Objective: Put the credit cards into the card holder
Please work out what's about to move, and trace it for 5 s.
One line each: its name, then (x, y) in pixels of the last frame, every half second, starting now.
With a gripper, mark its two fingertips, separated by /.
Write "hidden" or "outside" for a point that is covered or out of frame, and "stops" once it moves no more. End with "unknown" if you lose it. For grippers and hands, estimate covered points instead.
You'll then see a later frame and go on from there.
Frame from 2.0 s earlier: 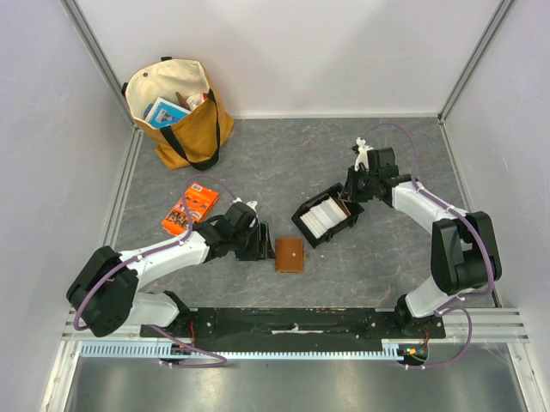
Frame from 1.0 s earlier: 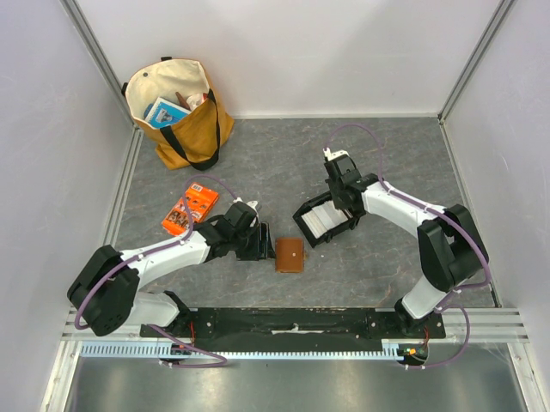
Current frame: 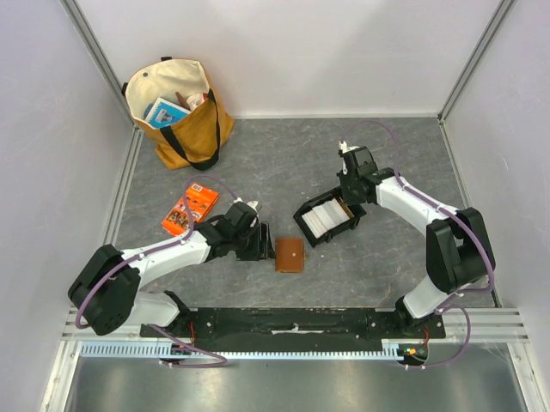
gold credit card: (344, 207) hidden hidden hidden hidden (350, 207) (352, 208) (353, 209) (351, 212) (349, 214) (345, 242)
robot's right gripper: (347, 201)/(348, 201) (336, 202)/(354, 199) (331, 206)/(348, 204) (339, 204)/(345, 203) (341, 202)/(343, 202) (351, 199)/(351, 199) (351, 205)/(352, 204) (353, 206)/(356, 206) (354, 201)/(354, 201) (347, 193)/(347, 193) (346, 249)/(346, 249)

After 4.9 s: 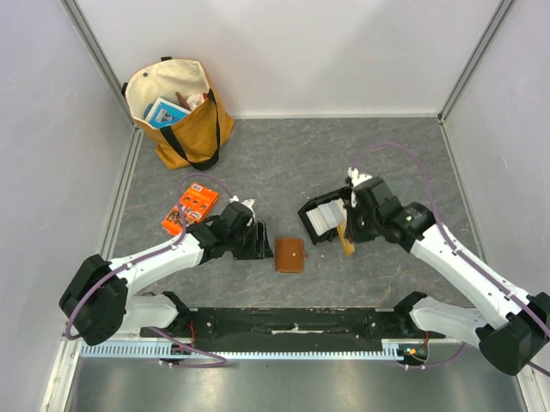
gold credit card: (345, 239) (342, 253) (339, 265) (339, 265) (339, 265) (338, 265) (330, 262) (313, 252) (319, 241) (324, 229) (305, 244)
robot's left gripper: (257, 256)/(272, 255) (256, 256)/(272, 255) (256, 257)/(272, 256) (257, 257)/(272, 256) (257, 257)/(272, 256) (257, 257)/(272, 256) (257, 257)/(272, 256) (263, 251)/(263, 251) stops
robot's right gripper: (346, 235)/(346, 235) (340, 259)/(340, 259) (338, 263)/(338, 263) (336, 263)/(338, 263) (337, 263)/(338, 263) (339, 265)/(340, 265) (333, 266)/(333, 266) (312, 253)/(312, 253) (323, 232)/(323, 232) (326, 228)/(326, 228) (301, 247)/(301, 247)

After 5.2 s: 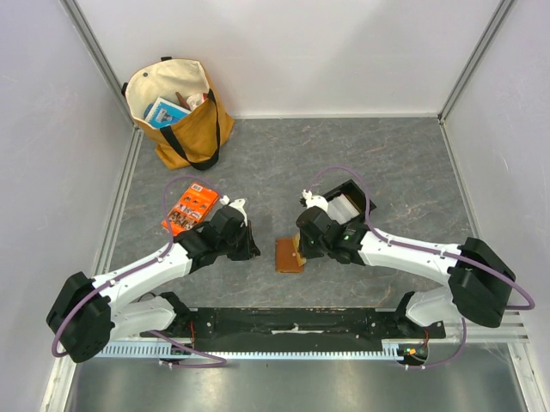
brown leather card holder: (290, 255) (290, 255) (290, 255) (287, 255) (282, 255) (275, 256) (268, 256) (257, 259) stops
gold credit card: (299, 250) (308, 250) (309, 253) (305, 251) (295, 252) (282, 254) (268, 256) (257, 260) (257, 260) (257, 260) (265, 257)
robot's left gripper: (259, 252)/(259, 252) (261, 255)/(261, 255) (267, 257)/(267, 257) (270, 262)/(270, 262) (271, 263)/(271, 263) (268, 260)/(268, 260) (257, 261)/(257, 261) (239, 262)/(240, 262) (230, 255)/(247, 250) (235, 257)/(246, 253) (240, 258)/(240, 258)
robot's right gripper: (300, 249)/(300, 249) (309, 248)/(309, 248) (310, 252)/(310, 252) (303, 252)/(303, 252) (297, 248)/(297, 248) (284, 253)/(284, 253) (266, 255)/(266, 255) (253, 259)/(253, 259) (253, 259)/(253, 259) (255, 259)/(255, 259) (264, 262)/(264, 262)

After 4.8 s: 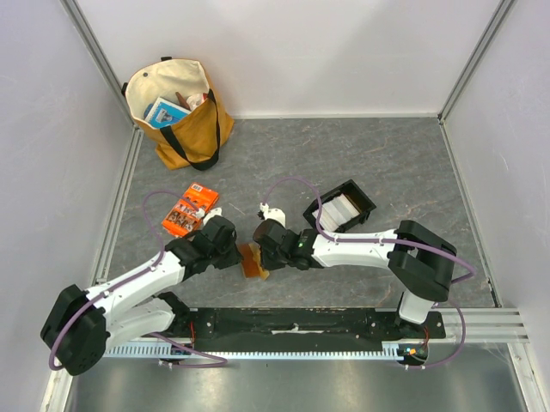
brown leather card holder: (256, 259) (261, 255) (265, 253) (270, 257) stops
gold credit card: (260, 262) (276, 246) (288, 243) (285, 246) (289, 243) (293, 246) (292, 248) (289, 248) (288, 246) (287, 245) (289, 241)
robot's left gripper: (240, 258)/(241, 258) (241, 256)/(241, 256) (245, 255)/(245, 255) (249, 255)/(249, 255) (250, 250)/(250, 250) (249, 252)/(249, 252) (249, 254)/(249, 254) (247, 257)/(247, 257) (249, 256)/(249, 256) (250, 257)/(250, 257) (250, 252)/(250, 252)
robot's right gripper: (262, 263)/(262, 263) (277, 241)/(277, 241) (289, 242)/(289, 242) (285, 247)/(285, 247) (290, 246)/(290, 246) (294, 245)/(294, 245) (291, 248)/(291, 248) (287, 249)/(287, 249) (288, 244)/(288, 244) (280, 249)/(280, 249) (288, 240)/(288, 240)

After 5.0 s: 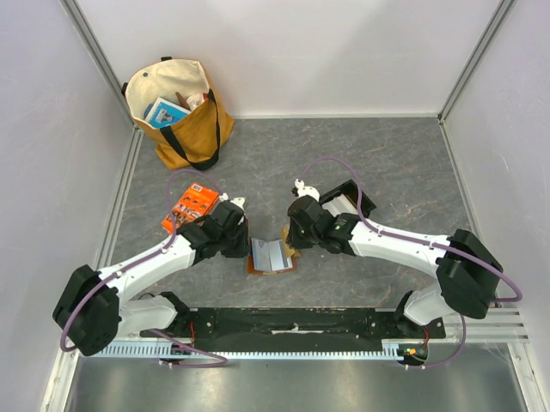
gold credit card: (290, 241) (263, 246) (261, 251) (260, 250) (260, 249) hidden hidden hidden hidden hidden hidden
robot's right gripper: (288, 240)/(288, 240) (264, 246)/(264, 246) (259, 252)/(259, 252) stops

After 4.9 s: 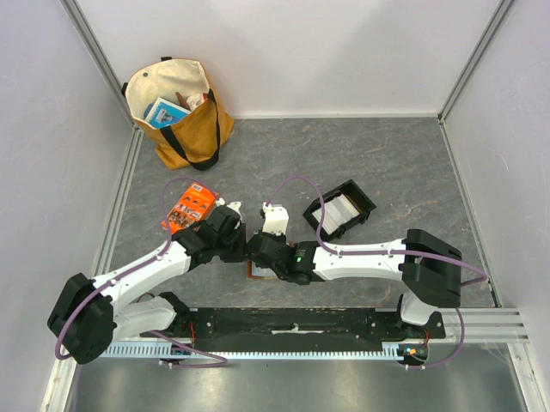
robot's right gripper: (258, 249)/(258, 249) (258, 249)/(258, 249) (258, 250)/(258, 250) (266, 246)/(266, 246) (257, 239)/(257, 239) (257, 244)/(257, 244) (259, 247)/(259, 247) (276, 246)/(276, 246) (286, 239)/(286, 239) (292, 251)/(292, 251) (284, 250)/(284, 250)

